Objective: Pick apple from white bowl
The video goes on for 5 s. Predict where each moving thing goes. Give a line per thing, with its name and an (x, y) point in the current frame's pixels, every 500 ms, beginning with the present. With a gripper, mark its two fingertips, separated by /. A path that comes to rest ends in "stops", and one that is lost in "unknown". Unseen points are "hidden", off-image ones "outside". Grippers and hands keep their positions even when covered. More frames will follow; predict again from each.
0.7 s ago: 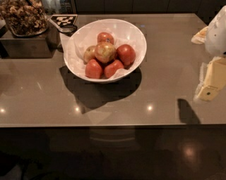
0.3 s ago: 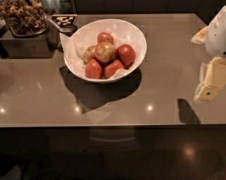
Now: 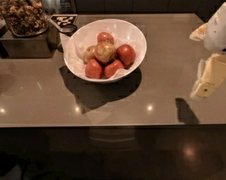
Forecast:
robot gripper: (193, 97)/(191, 38) (169, 81)/(171, 27) (162, 76)/(166, 23) (157, 75)/(164, 24) (141, 70)/(150, 23) (129, 65)/(139, 22) (129, 65)/(140, 21) (114, 60)/(127, 19) (105, 61)/(119, 23) (100, 63)/(114, 28) (99, 63)/(111, 34)

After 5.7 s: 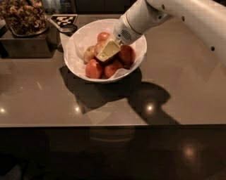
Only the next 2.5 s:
red-green apple: (105, 51) (105, 51) (105, 51) (106, 51) (105, 48) (103, 43)
robot gripper: (99, 58)/(107, 40) (99, 59)/(107, 40) (99, 59)/(107, 40) (100, 61)/(109, 40) (100, 60)/(109, 37) (100, 56)/(109, 32)

